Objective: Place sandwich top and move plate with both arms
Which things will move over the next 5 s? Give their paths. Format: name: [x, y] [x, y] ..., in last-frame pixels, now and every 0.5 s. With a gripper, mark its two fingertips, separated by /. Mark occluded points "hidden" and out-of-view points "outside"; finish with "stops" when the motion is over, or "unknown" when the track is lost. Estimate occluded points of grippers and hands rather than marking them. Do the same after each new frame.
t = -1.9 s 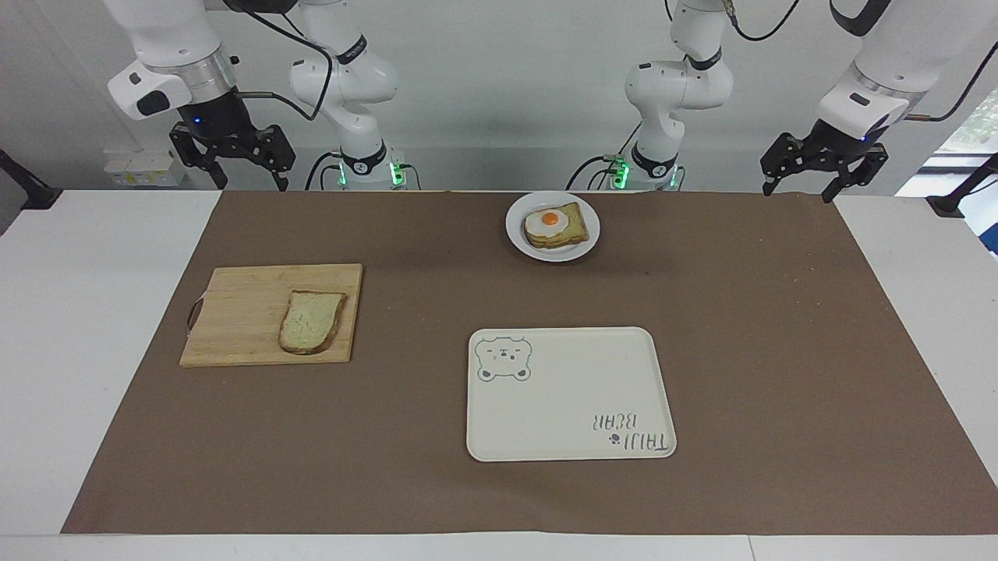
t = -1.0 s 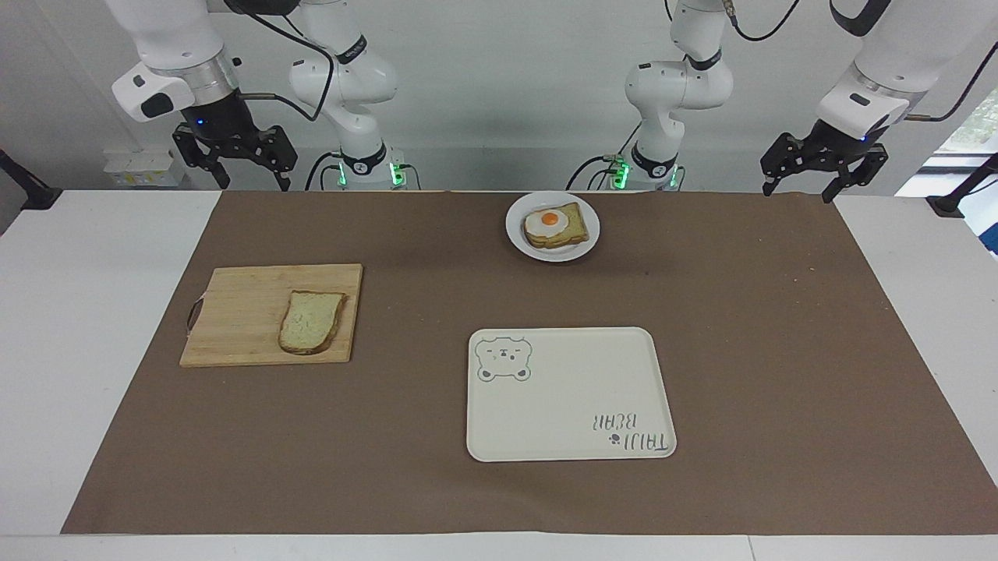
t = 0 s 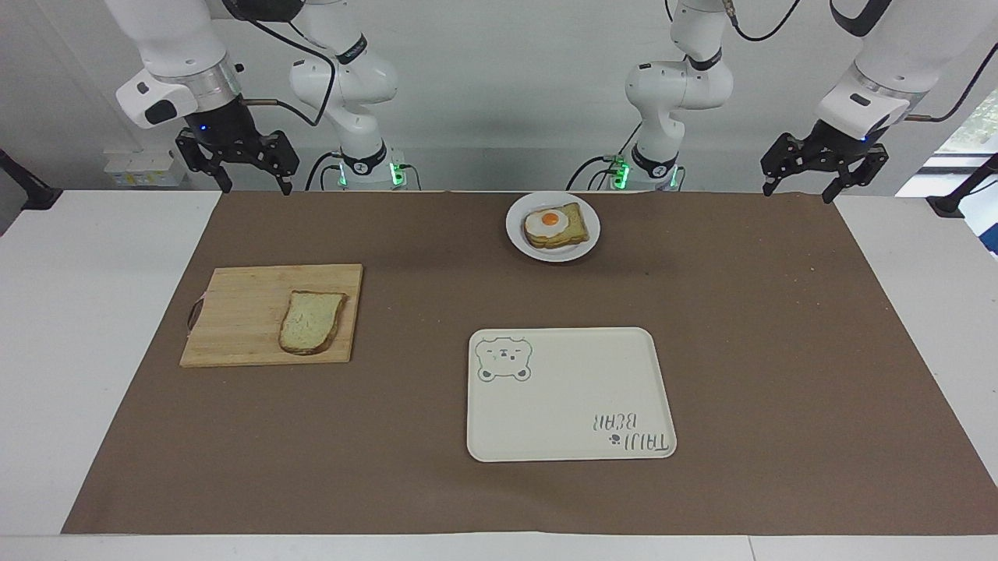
robot's right gripper: [230, 189]/[286, 191] [230, 189]/[286, 191] [226, 192]/[282, 195] [221, 229]/[274, 233] [200, 291]/[252, 290] [223, 310]/[273, 308] [227, 313]/[276, 311] [227, 314]/[276, 311] [236, 316]/[283, 313] [256, 329]/[299, 327] [263, 330]/[305, 328]

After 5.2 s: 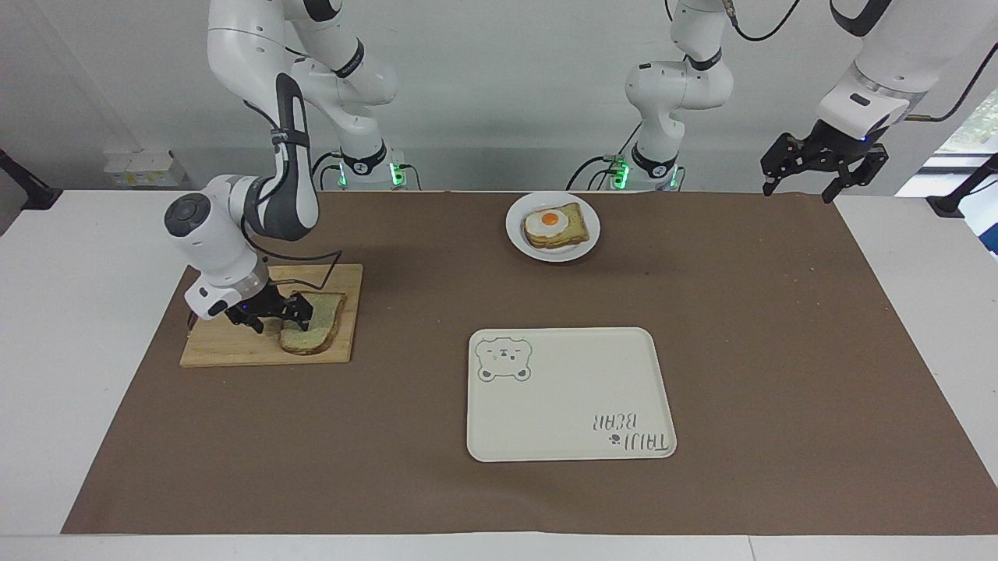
plain bread slice: [312, 321] [312, 321] [312, 321] [312, 321] [309, 312] [323, 288] [380, 271] [447, 254] [520, 235] [563, 224] [565, 228]
robot's right gripper: [262, 330]/[304, 328] [276, 332]/[303, 330] [285, 332]/[291, 332] [286, 331]/[290, 331] [281, 320]/[285, 319] [297, 297]/[301, 296] [355, 285]/[359, 284] [425, 266]/[429, 265] [502, 245]/[505, 244] [544, 228]/[548, 227] [545, 235]/[549, 234]

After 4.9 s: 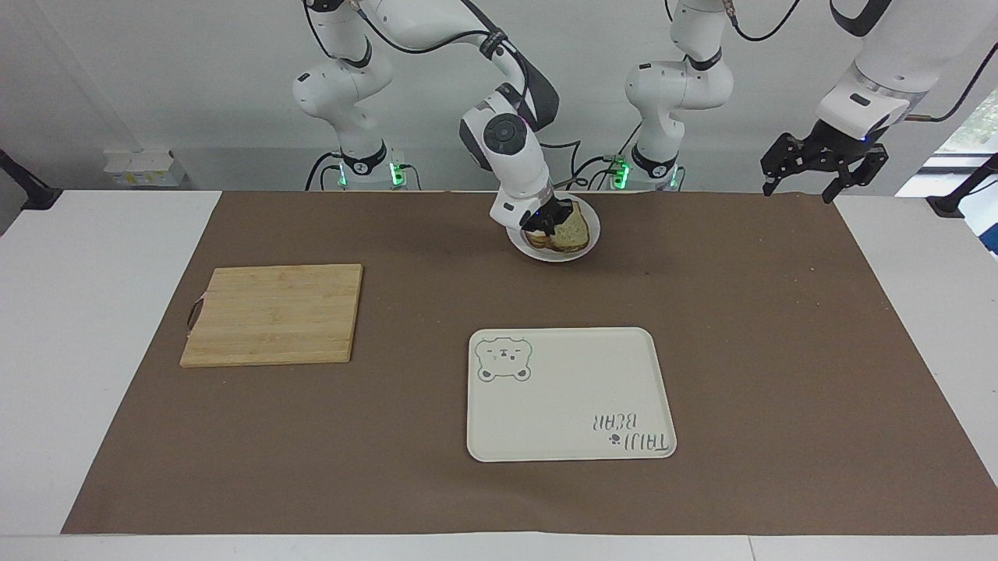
robot's left gripper: [770, 192]/[825, 197] [770, 192]/[825, 197] [770, 192]/[825, 197] [770, 192]/[825, 197] [766, 191]/[821, 198] [725, 216]/[772, 228] [656, 227]/[691, 240] [609, 234]/[628, 242] [596, 229]/[605, 233] [592, 226]/[600, 229] [588, 225]/[593, 227]
robot's right gripper: [547, 233]/[551, 232] [542, 238]/[545, 237] [539, 240]/[544, 239] [516, 249]/[551, 242] [452, 259]/[496, 255] [367, 266]/[414, 269] [291, 249]/[340, 254] [254, 222]/[303, 229] [212, 183]/[265, 190] [210, 170]/[265, 176] [214, 171]/[270, 175]

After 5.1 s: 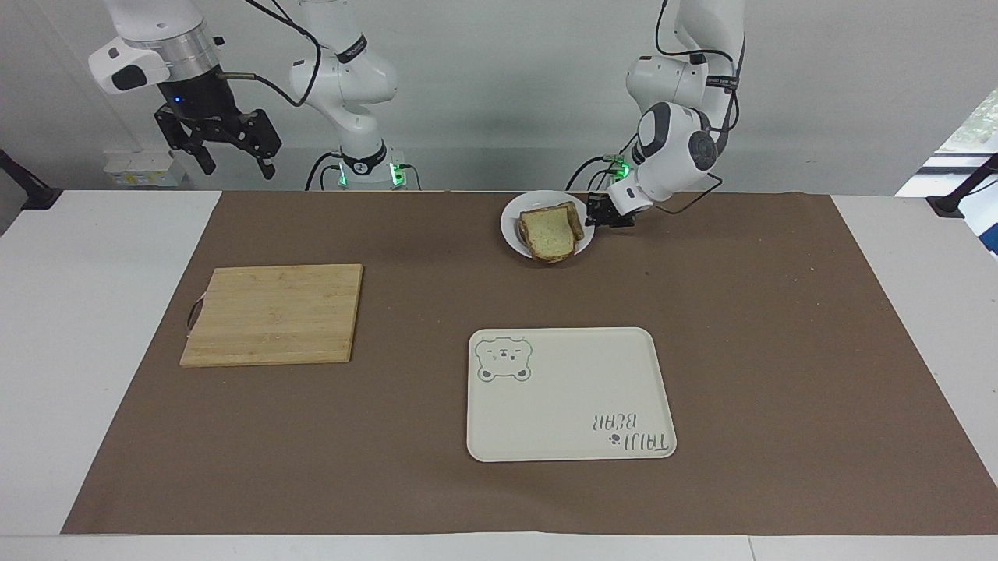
plain bread slice: [547, 234] [556, 238] [579, 253] [609, 280] [638, 331] [642, 382] [598, 402] [579, 405] stops
white round plate: [547, 224] [557, 227] [581, 242] [608, 267] [630, 318] [632, 368] [590, 385] [573, 388] stops
bread slice with fried egg: [550, 226] [560, 229] [585, 244] [612, 268] [635, 317] [637, 364] [595, 381] [576, 384] stops
robot's left gripper: [587, 225]/[591, 227] [597, 226]/[600, 227] [624, 238]/[626, 239] [657, 257]/[658, 259] [685, 301]/[686, 303] [691, 349]/[692, 349] [637, 365]/[638, 366] [622, 369]/[623, 370] [623, 362]/[642, 370] [672, 358]/[706, 364] [722, 306]/[768, 313]

